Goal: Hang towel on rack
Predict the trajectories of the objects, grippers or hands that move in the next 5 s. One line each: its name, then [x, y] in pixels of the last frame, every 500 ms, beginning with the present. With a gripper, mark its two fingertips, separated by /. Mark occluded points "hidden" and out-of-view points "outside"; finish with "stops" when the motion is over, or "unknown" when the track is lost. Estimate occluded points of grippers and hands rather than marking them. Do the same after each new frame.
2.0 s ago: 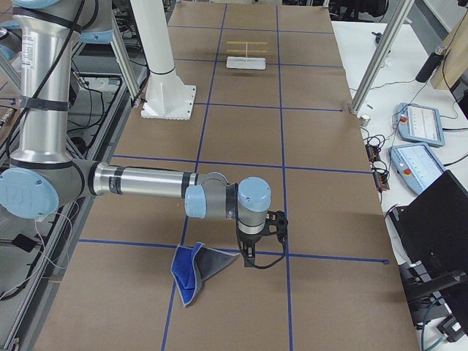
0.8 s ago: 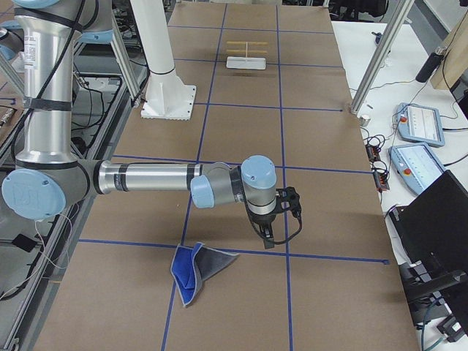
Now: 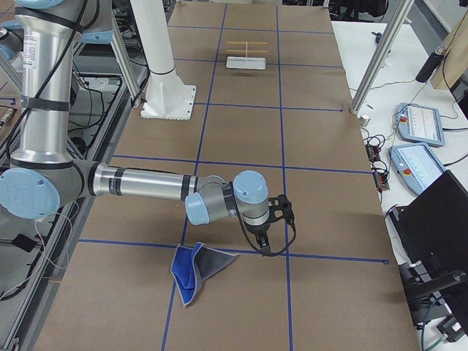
blue and grey towel: [198, 269] [198, 269] [198, 269] [198, 269] [198, 269] [198, 269] [205, 265] [221, 256] [240, 242] [260, 190] [279, 137]
robot's left gripper: outside outside outside outside outside outside outside outside outside outside [284, 3]/[285, 3]
robot's right gripper: [258, 227]/[265, 250] [249, 234]/[257, 255] [238, 246]/[246, 266] [228, 248]/[235, 268] [229, 253]/[233, 266] [232, 256]/[234, 261] [233, 258]/[234, 258] [241, 247]/[241, 248] [263, 214]/[263, 214] [287, 156]/[287, 156] [296, 106]/[296, 106]

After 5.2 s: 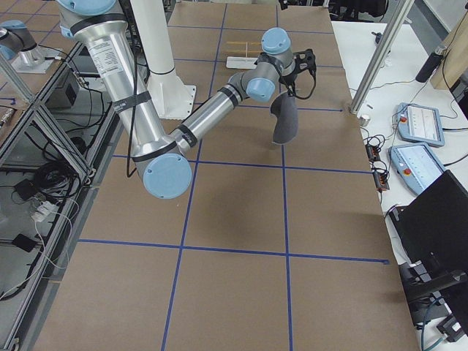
blue and grey towel: [285, 118] [276, 99] [267, 81] [259, 72] [253, 74] [250, 72] [251, 72] [252, 72] [256, 75] [264, 81] [267, 70]
robot's left gripper: [283, 12]/[285, 11] [277, 34]/[283, 31] [267, 55]/[275, 52] [261, 62]/[270, 58] [260, 62]/[270, 58] [261, 62]/[270, 58] [262, 63]/[268, 61] [264, 63]/[265, 63] [265, 63]/[265, 63] [266, 62]/[266, 62] [274, 49]/[274, 49]
robot's right gripper: [293, 91]/[293, 91] [277, 64]/[277, 64] [271, 51]/[271, 51] [262, 49]/[262, 49] [255, 49]/[255, 49] [253, 48]/[253, 48] [253, 47]/[253, 48] [253, 48]/[253, 48] [253, 47]/[254, 48] [252, 46]/[256, 59] [264, 66]/[267, 82]

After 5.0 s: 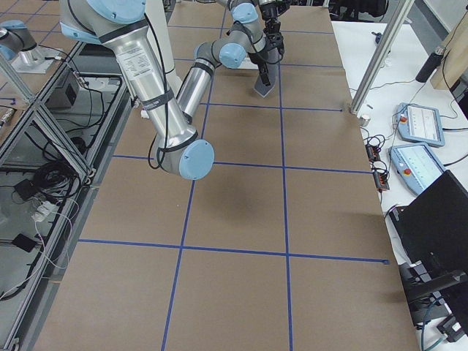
blue and grey towel: [267, 69] [267, 58] [266, 52] [261, 54] [256, 56] [256, 56] [261, 53] stops
robot's left gripper: [274, 48]/[274, 48] [276, 36]/[276, 36] [271, 29]/[271, 29] [282, 31]/[282, 31] [269, 38]/[269, 38] [262, 36]/[262, 36] [266, 33]/[266, 33] [261, 29]/[261, 29] [260, 29]/[259, 30] [262, 24]/[259, 28] [267, 6]/[263, 13]
robot's right gripper: [265, 69]/[268, 84] [282, 110]/[286, 123] [282, 152]/[291, 166] [279, 164]/[288, 180] [260, 193]/[267, 214] [249, 208]/[253, 230] [249, 209]/[254, 231] [251, 210]/[255, 233] stops

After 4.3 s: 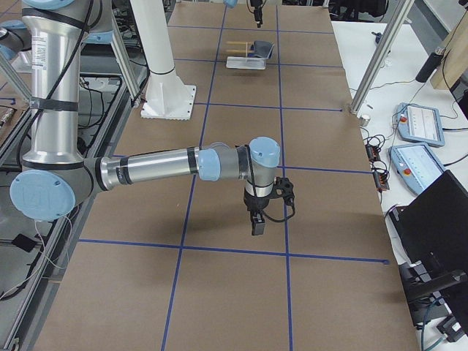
robot's left gripper: [261, 26]/[259, 29] [265, 13]/[262, 19] outside/[262, 6] outside/[259, 5] outside/[259, 1] stops

